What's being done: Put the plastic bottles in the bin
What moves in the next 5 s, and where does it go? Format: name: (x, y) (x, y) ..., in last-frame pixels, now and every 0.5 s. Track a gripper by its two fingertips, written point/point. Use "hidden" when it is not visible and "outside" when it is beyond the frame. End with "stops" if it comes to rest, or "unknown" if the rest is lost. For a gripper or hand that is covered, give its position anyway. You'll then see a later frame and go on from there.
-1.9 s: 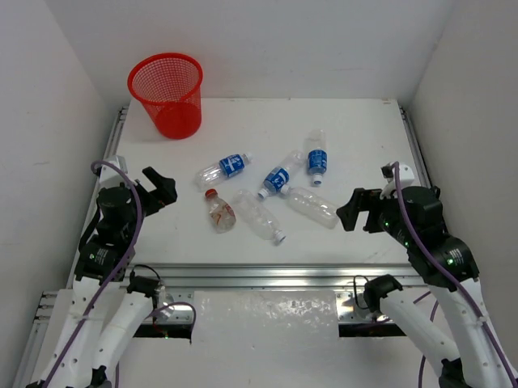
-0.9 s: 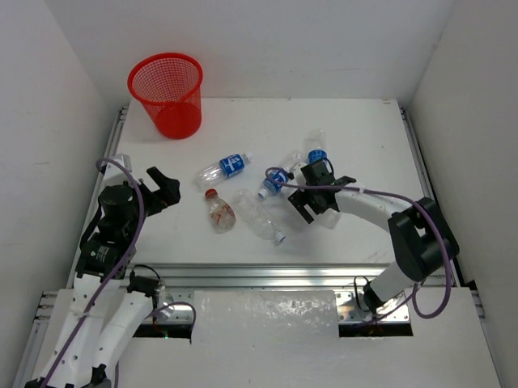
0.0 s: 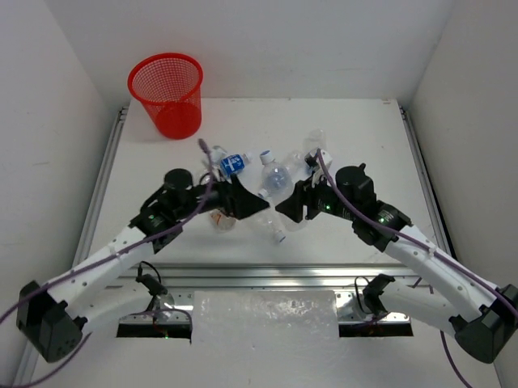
clear unlabeled bottle: (282, 191) (280, 186) (265, 153) (196, 94) (167, 79) (170, 91) stops
blue-label bottle: (317, 157) (317, 157) (317, 157) (317, 157) (317, 157) (317, 157) (319, 159) (322, 165) (288, 181) (277, 173) (164, 71)
robot's left gripper: (254, 196)/(268, 202) (283, 185)/(286, 188) (263, 151)/(271, 151) (167, 60)/(175, 54) (149, 62)/(173, 46) (118, 81)/(143, 59) (156, 178)/(181, 167) (174, 178)/(197, 171) (264, 163)/(279, 168) (277, 148)/(286, 150) (137, 53)/(149, 43)
robot's right gripper: (278, 205)/(288, 198) (272, 201)/(279, 194) (276, 208)/(294, 191) (304, 226)/(326, 212) (296, 234)/(319, 225) (308, 171)/(334, 173) (308, 158)/(330, 158) (321, 176)/(331, 176) (277, 202)/(281, 195) (280, 206)/(295, 190) (309, 218)/(334, 212)

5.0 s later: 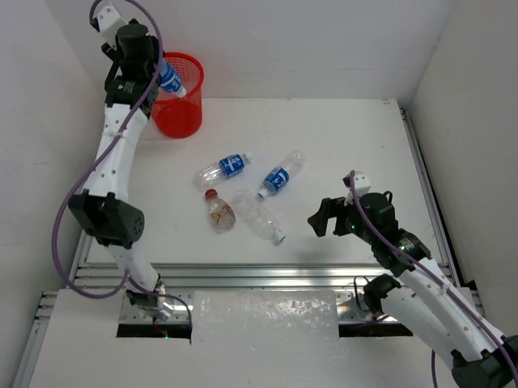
clear unlabeled bottle: (170, 91) (170, 91) (179, 95) stops
blue-label bottle: (164, 71) (165, 80) (165, 107) stops
clear unlabeled bottle: (258, 216) (258, 216) (258, 216) (258, 216) (260, 215) (249, 203) (244, 184) (183, 89) (154, 74) (167, 92) (168, 102)
robot's left gripper: (137, 53)/(149, 43) (142, 59)/(154, 52) (124, 59)/(151, 40) (141, 150)/(164, 134) (165, 177)/(189, 168) (211, 187)/(225, 187) (242, 185)/(244, 188) (165, 66)/(176, 58) (130, 51)/(142, 43) (137, 53)/(161, 38) (139, 122)/(162, 105)
robot's right gripper: (309, 218)/(334, 212) (311, 224)/(336, 218) (290, 226)/(311, 219) (259, 216)/(279, 204) (262, 227)/(269, 221) (256, 215)/(264, 208) (247, 228)/(255, 210) (288, 217)/(313, 205) (302, 228)/(327, 218) (289, 230)/(315, 220) (270, 181)/(297, 180)

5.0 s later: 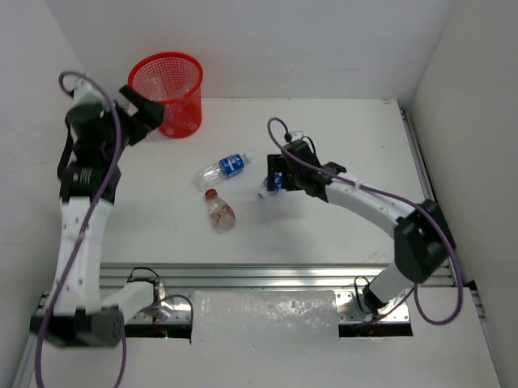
blue-label bottle: (282, 174) (282, 175) (282, 191) (262, 202) (263, 186) (167, 87) (156, 66) (173, 77) stops
small red-capped bottle: (220, 212) (220, 212) (220, 212) (220, 212) (220, 212) (220, 212) (220, 212) (220, 212) (220, 212) (226, 212) (247, 211)
robot's left gripper: (139, 122)/(162, 105) (150, 179)/(175, 168) (211, 180)/(230, 176) (257, 175)/(268, 177) (267, 170)/(273, 171) (134, 70)/(145, 58) (126, 48)/(137, 37) (119, 32)/(143, 12) (129, 121)/(152, 106) (154, 185)/(178, 173) (192, 197)/(208, 189)
robot's right gripper: (270, 181)/(297, 180) (270, 176)/(289, 178) (279, 199)/(295, 196) (265, 223)/(270, 206) (263, 220)/(274, 193) (303, 206)/(330, 198) (306, 221)/(332, 214) (291, 230)/(315, 222) (230, 209)/(252, 197) (213, 221)/(232, 207) (243, 226)/(256, 216)

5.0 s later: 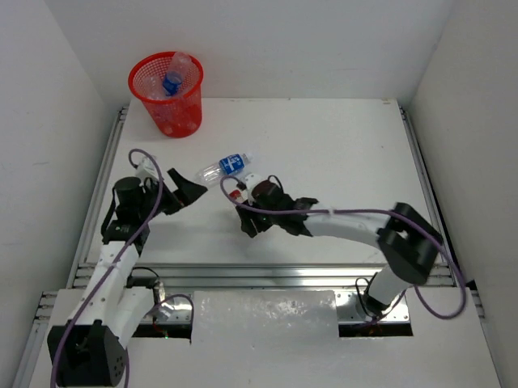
small red-capped bottle: (247, 211) (254, 194) (245, 146) (165, 64) (160, 83) (161, 91) stops
blue-label bottle: (223, 171) (223, 171) (223, 171) (223, 171) (223, 171) (223, 171) (233, 173) (247, 176) (256, 182) (257, 187) (217, 106)
robot's left gripper: (192, 197)/(208, 189) (244, 190)/(252, 193) (258, 165)/(263, 165) (148, 52)/(156, 46) (134, 51)/(159, 35) (113, 111)/(138, 89) (136, 184)/(164, 170) (144, 185)/(171, 173) (229, 202)/(242, 198) (262, 192)/(268, 196) (211, 106)/(223, 100)
robot's right gripper: (243, 226)/(256, 216) (248, 212)/(259, 199) (253, 213)/(273, 193) (294, 228)/(320, 218) (297, 233)/(323, 224) (242, 187)/(270, 187) (208, 155)/(233, 159) (227, 170)/(242, 170) (258, 204)/(269, 194) (261, 215)/(268, 200) (284, 208)/(307, 200)

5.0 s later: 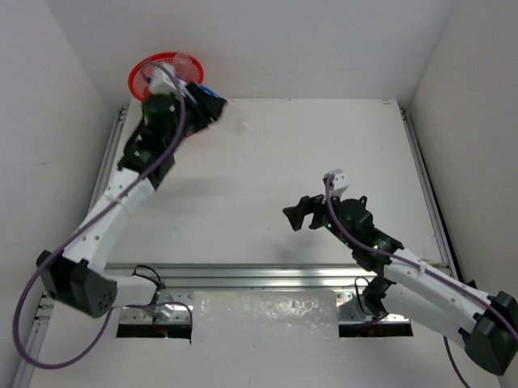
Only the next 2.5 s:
blue-label bottle: (217, 106) (177, 78) (152, 62) (153, 67) (154, 73) (155, 78)
robot's left gripper: (211, 106)/(222, 100) (123, 42)/(134, 32) (133, 53)/(155, 40) (82, 36)/(105, 11) (155, 156)/(181, 140) (146, 188)/(174, 180)
robot's right gripper: (284, 209)/(307, 200) (299, 242)/(320, 238) (301, 248)/(324, 242) (304, 240)/(329, 234) (325, 213)/(354, 209) (343, 223)/(373, 217)

